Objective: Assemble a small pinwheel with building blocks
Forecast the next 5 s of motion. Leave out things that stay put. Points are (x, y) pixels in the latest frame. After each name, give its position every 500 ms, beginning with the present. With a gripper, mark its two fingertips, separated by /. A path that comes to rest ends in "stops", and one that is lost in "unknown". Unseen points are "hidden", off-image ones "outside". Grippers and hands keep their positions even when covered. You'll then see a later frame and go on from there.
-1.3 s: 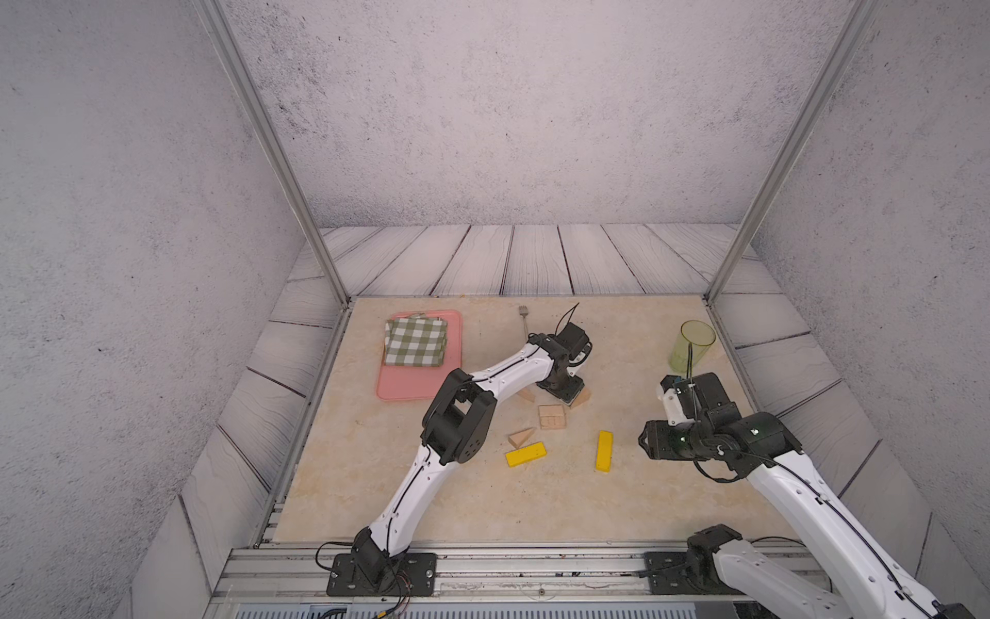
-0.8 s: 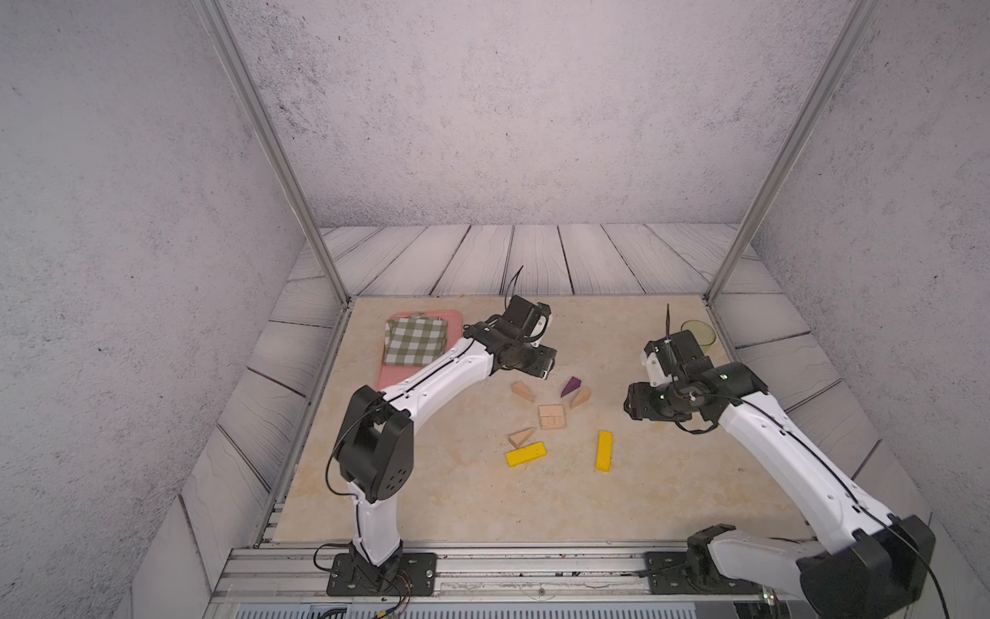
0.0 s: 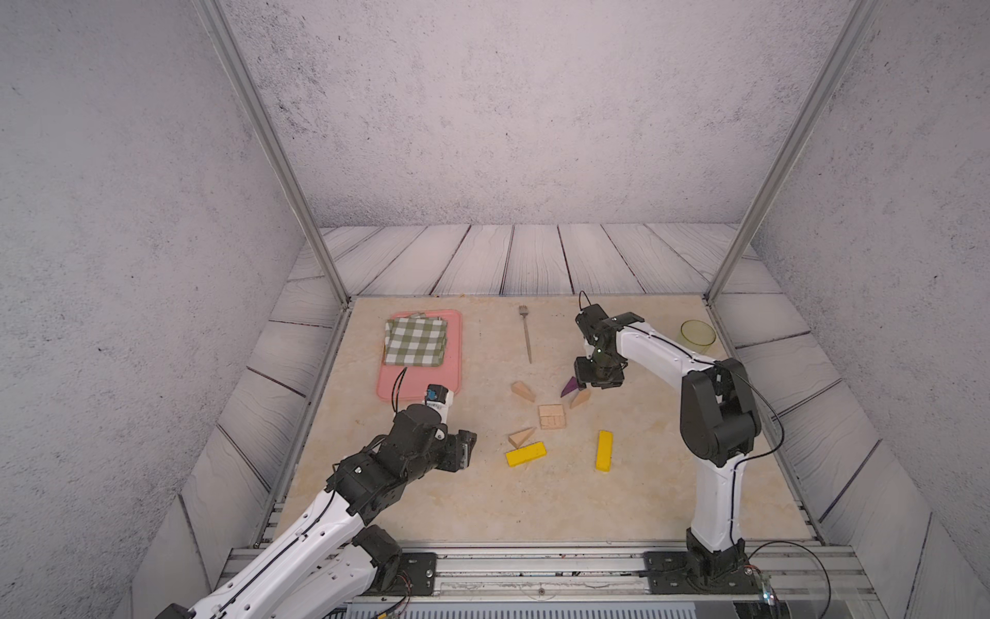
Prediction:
wooden wedge block: (580, 398) (580, 398) (580, 398) (580, 398) hidden (591, 404) (591, 404) (590, 405) (591, 409) (594, 416) (598, 423)
robot's left gripper: (446, 432)/(475, 437) (441, 443)/(470, 445) (438, 449)/(468, 450) (438, 452)/(468, 454) (439, 454)/(469, 455) stops
robot's right gripper: (580, 387)/(602, 387) (576, 390)/(596, 390) (581, 402)/(596, 402) (586, 413)/(594, 413) (580, 423)/(588, 423) (587, 389)/(607, 387) (578, 388)/(593, 382) (579, 396)/(592, 389) (588, 400)/(596, 396) (592, 418)/(604, 416) (602, 400)/(626, 394)

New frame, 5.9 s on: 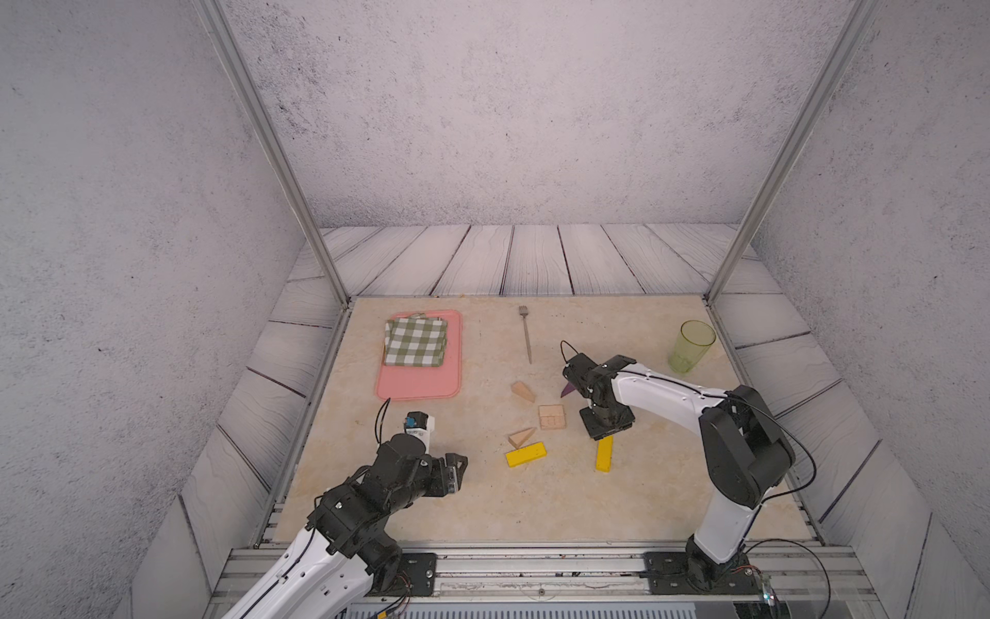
robot's right gripper: (599, 433)/(617, 426) (596, 434)/(612, 428) (588, 421)/(604, 413) (580, 423)/(594, 411) (580, 422)/(594, 409) (589, 434)/(602, 416) (587, 427)/(599, 409) (583, 426)/(590, 416) (580, 427)/(584, 422) (578, 433)/(581, 428) (576, 438)/(581, 431)

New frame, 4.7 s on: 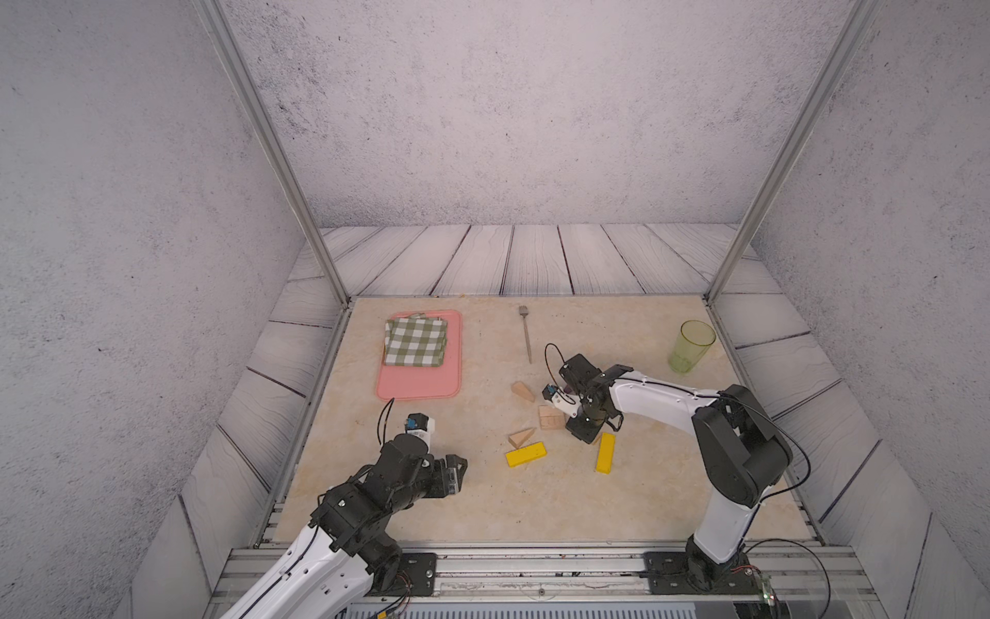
yellow rectangular block: (526, 453) (526, 453) (526, 453) (526, 453) (526, 453) (526, 454) (525, 455) (524, 466) (528, 487) (552, 483) hidden
robot's right gripper: (576, 435)/(579, 431) (576, 440)/(582, 430) (575, 442)/(584, 429) (565, 418)/(579, 400) (537, 456)/(547, 435) (532, 463)/(540, 441) (532, 465)/(538, 443) (531, 473)/(534, 457) (535, 501)/(538, 487) (563, 490)/(574, 481) (557, 458)/(570, 456)

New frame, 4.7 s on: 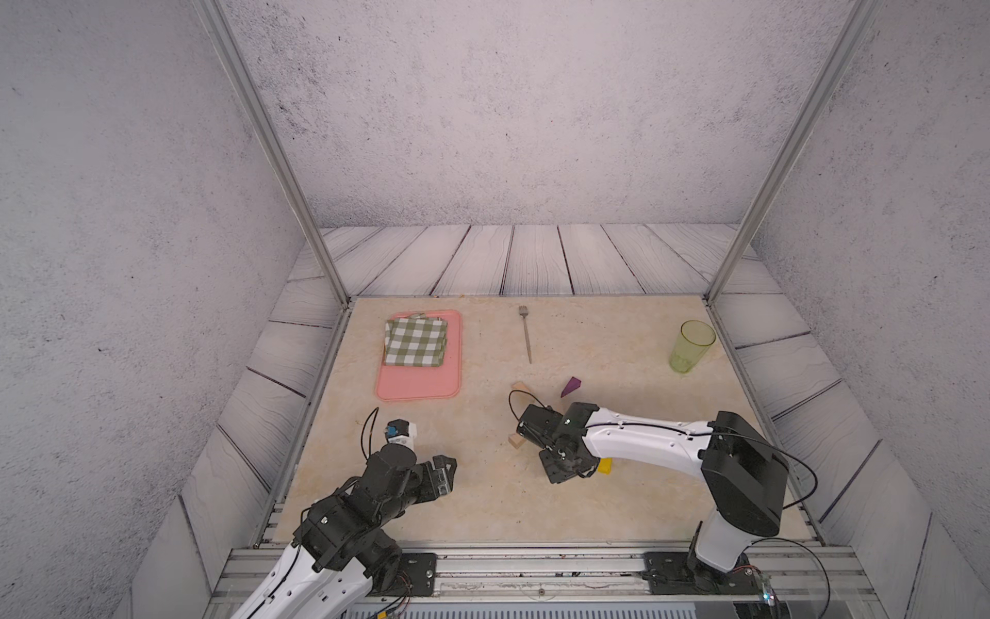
robot's right gripper: (560, 471)/(572, 465) (555, 462)/(568, 460) (549, 462)/(569, 461) (551, 456)/(566, 455) (551, 453)/(563, 452) (552, 452)/(565, 451) (551, 451)/(564, 451) (550, 450)/(564, 449) (549, 449)/(568, 448) (565, 423)/(588, 424) (602, 455)/(626, 458)

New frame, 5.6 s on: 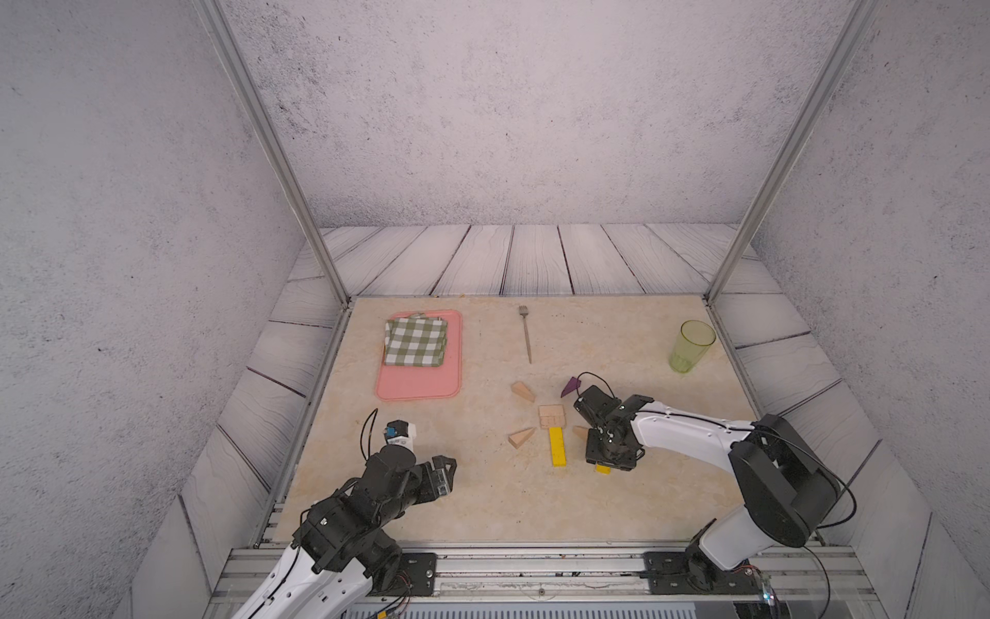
yellow rectangular block: (605, 452) hidden hidden (571, 488) (566, 497) (565, 498) (566, 498) (566, 496) stops
robot's right gripper: (595, 458)/(615, 463) (607, 457)/(621, 460) (580, 464)/(594, 465) (564, 495)/(578, 495) (558, 504)/(573, 504) (555, 497)/(574, 497) (558, 495)/(571, 494) (559, 492)/(572, 492) stops

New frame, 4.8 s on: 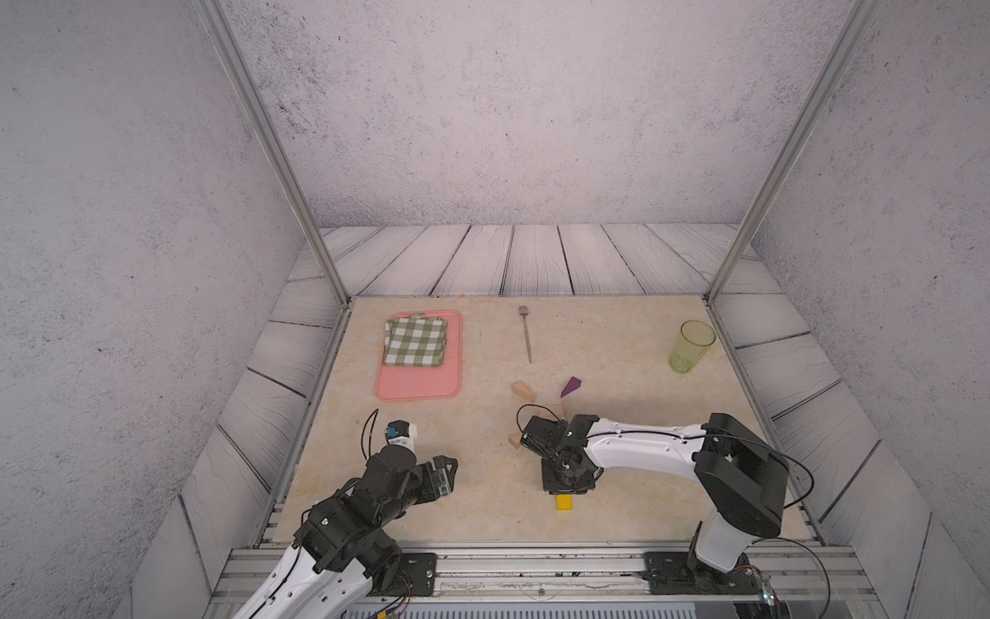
robot's left gripper: (423, 470)/(456, 463) (423, 471)/(456, 463) (423, 470)/(456, 463) (422, 470)/(455, 463) (422, 470)/(455, 463) (422, 470)/(455, 462) (422, 470)/(455, 462) (422, 470)/(454, 461) (422, 470)/(454, 461) (410, 443)/(451, 440) (362, 398)/(406, 390)
robot's right gripper: (556, 488)/(569, 487) (556, 486)/(570, 486) (553, 486)/(574, 485) (573, 427)/(597, 427) (582, 436)/(598, 424) (573, 437)/(586, 423) (576, 438)/(583, 428) (581, 437)/(587, 429) (580, 438)/(588, 427) (577, 391)/(598, 371) (638, 383)/(681, 376)

